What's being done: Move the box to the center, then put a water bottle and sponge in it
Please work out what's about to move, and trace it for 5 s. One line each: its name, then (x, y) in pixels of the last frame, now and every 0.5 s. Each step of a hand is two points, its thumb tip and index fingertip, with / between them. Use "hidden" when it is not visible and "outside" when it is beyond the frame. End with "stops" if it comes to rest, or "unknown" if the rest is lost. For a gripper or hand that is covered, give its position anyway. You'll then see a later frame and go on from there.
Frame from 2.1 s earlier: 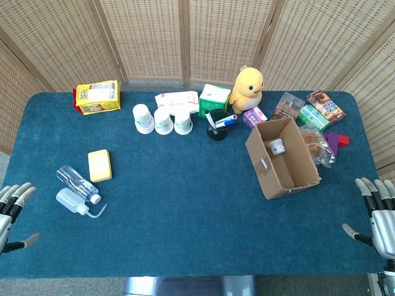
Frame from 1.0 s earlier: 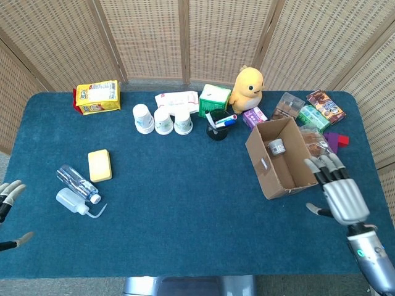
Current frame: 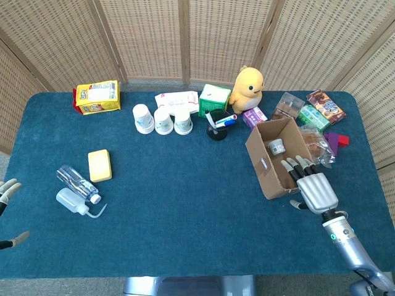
open cardboard box: (283, 158) (286, 154) (289, 162) (239, 178) (193, 192) (174, 192) (173, 181) (183, 170) stops
small white jar: (276, 147) (282, 146) (291, 157) (233, 165) (191, 197) (176, 197) (176, 188) (185, 180) (189, 179) stops
bread in clear bag: (315, 146) (317, 147) (322, 159) (314, 160) (305, 161) (296, 164) (292, 166) stops
beige bowl: (309, 150) hidden hidden (309, 155) (306, 155) (300, 156) (297, 157) stops
left robot hand: (29, 232)/(21, 184) (30, 232)/(22, 184) (30, 232)/(22, 184) (33, 232)/(25, 184) (33, 232)/(27, 184) (33, 232)/(25, 184) (32, 232)/(24, 184) (31, 232)/(23, 184) (29, 232)/(21, 184) (28, 231)/(19, 183) (32, 225)/(29, 180)
right robot hand: (291, 202)/(283, 162) (283, 192)/(287, 175) (273, 198)/(277, 183) (246, 222)/(242, 213) (217, 229)/(212, 222) (200, 223)/(195, 215) (188, 209)/(182, 202) (199, 192)/(189, 183) (244, 180)/(235, 161) (316, 181)/(318, 142) (339, 207)/(353, 164)

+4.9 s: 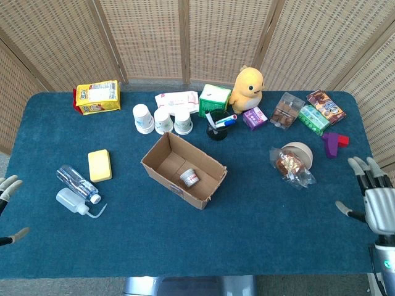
translucent squeeze bottle: (74, 202) (74, 202) (74, 202) (74, 202) (73, 202) (67, 212) (70, 208) (72, 203) (72, 202) (73, 205) (70, 211)
left robot hand: (28, 229)/(22, 182) (43, 216)/(48, 173) (54, 225)/(67, 189) (54, 233)/(72, 200) (56, 226)/(74, 194) (59, 220)/(77, 188) (60, 221)/(79, 190) (55, 225)/(75, 193) (58, 223)/(77, 192) (64, 218)/(79, 195) (64, 219)/(78, 197)
right robot hand: (337, 203)/(350, 160) (345, 217)/(361, 174) (346, 219)/(363, 176) stops

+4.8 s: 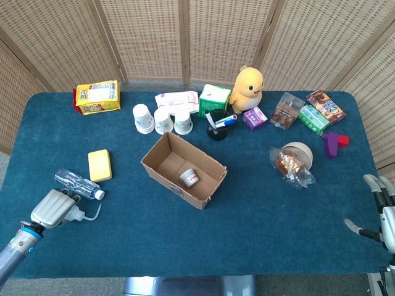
translucent squeeze bottle: (70, 212) (68, 209) (71, 183) (117, 164) (151, 168) (171, 173) (170, 176) stops
clear water bottle: (79, 184) (79, 184) (79, 184) (79, 184) (79, 184) (79, 184) (79, 184) (79, 184) (80, 184) (78, 193) (86, 178)
yellow sponge: (100, 165) (100, 165) (100, 165) (100, 165) (100, 165) (100, 165) (100, 165) (100, 165) (100, 165) (88, 167) (85, 168)
left robot hand: (65, 220)/(79, 198) (62, 218)/(75, 196) (65, 194)/(70, 170) (107, 173)/(119, 150) (137, 168)/(157, 137) (136, 170)/(159, 134) (92, 186)/(112, 150) (72, 205)/(91, 168) (76, 209)/(92, 174) (81, 209)/(93, 183) (89, 193)/(97, 168)
right robot hand: (345, 220)/(364, 176) (344, 220)/(364, 176) (344, 221)/(364, 176) (344, 221)/(364, 177) (344, 221)/(364, 177) (344, 221)/(363, 177) (342, 222)/(360, 178) (341, 223)/(358, 179) (338, 224)/(355, 179) stops

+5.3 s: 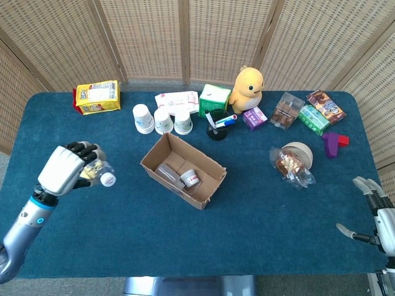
clear water bottle: (91, 165) (154, 158) (182, 162) (187, 165) (191, 164) stops
yellow sponge: (85, 168) (85, 168) (85, 168) (85, 168) (85, 168) (85, 168) (85, 168) (83, 174) (88, 164) (107, 154) (141, 157)
left robot hand: (94, 181)/(101, 154) (156, 175)/(169, 151) (168, 180)/(191, 144) (138, 177)/(159, 139) (88, 176)/(101, 137) (84, 180)/(93, 142) (85, 184)/(93, 147) (84, 184)/(90, 160) (88, 175)/(93, 149) (104, 166)/(112, 138) (136, 167)/(150, 134)

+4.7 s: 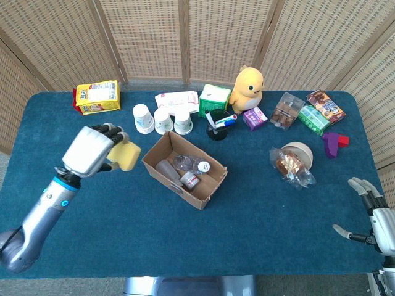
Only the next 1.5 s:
yellow sponge: (122, 154) (154, 159) (168, 160) (168, 160)
left robot hand: (117, 165)/(126, 137) (149, 168)/(167, 132) (140, 170)/(156, 128) (89, 183)/(94, 139)

